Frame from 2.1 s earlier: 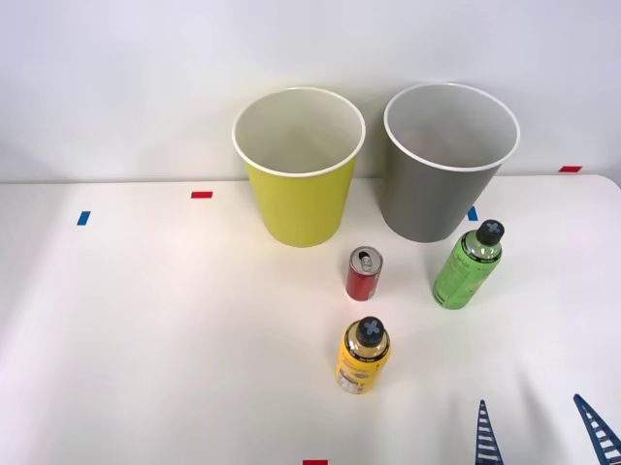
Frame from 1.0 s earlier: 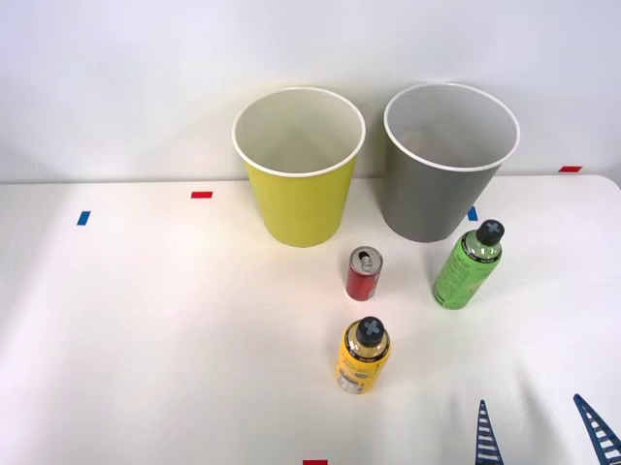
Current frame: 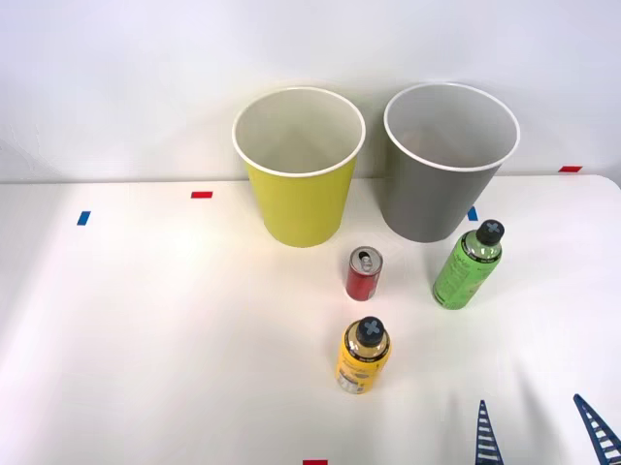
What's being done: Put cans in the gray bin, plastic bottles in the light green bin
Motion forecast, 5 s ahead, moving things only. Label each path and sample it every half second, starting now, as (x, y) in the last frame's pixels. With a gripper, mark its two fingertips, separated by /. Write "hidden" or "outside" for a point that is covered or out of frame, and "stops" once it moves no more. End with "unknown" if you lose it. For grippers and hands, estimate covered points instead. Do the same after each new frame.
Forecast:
robot's right gripper: (487, 405)/(574, 401) (487, 405)/(574, 401) (487, 405)/(574, 401) (487, 405)/(574, 401) (478, 414)/(564, 409) (466, 385)/(545, 387) (441, 340)/(511, 340) (429, 291)/(493, 292) (428, 257)/(490, 259) (432, 241)/(494, 243) (452, 242)/(472, 242)

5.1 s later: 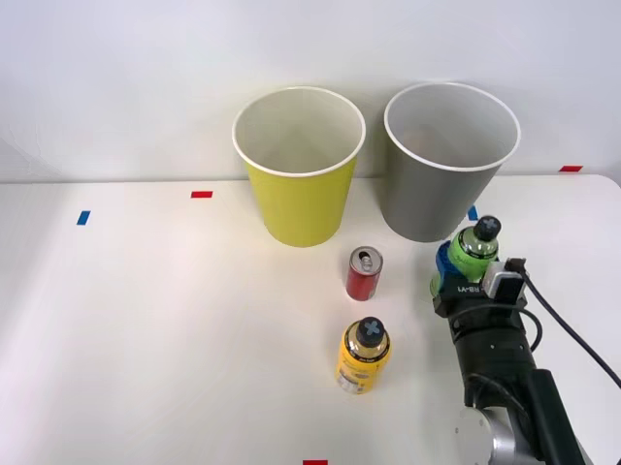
green plastic bottle: (466, 263) (479, 259) (487, 251) (479, 182) (434, 105) (369, 60) (314, 55) (294, 96) (297, 186) (293, 173) (299, 180)
robot's right gripper: (454, 242)/(470, 242) (470, 240)/(483, 240) (472, 233)/(485, 232) (465, 166)/(478, 166) (405, 76)/(419, 75) (344, 30)/(357, 29) (286, 32)/(298, 30) (259, 36)/(301, 27) (247, 31)/(310, 19) (318, 36)/(382, 33) (431, 95)/(492, 103)

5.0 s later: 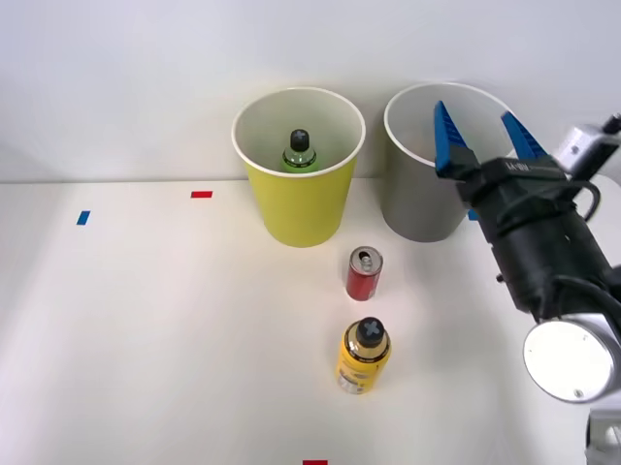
robot's right gripper: (431, 95)/(492, 103) (516, 194)/(579, 213) (538, 269)/(604, 296) (553, 305)/outside (556, 318)/outside (556, 336)/outside (547, 349)/outside (526, 367)/(595, 385) (496, 392)/(577, 397) (496, 402)/(581, 409) (494, 407)/(580, 416)

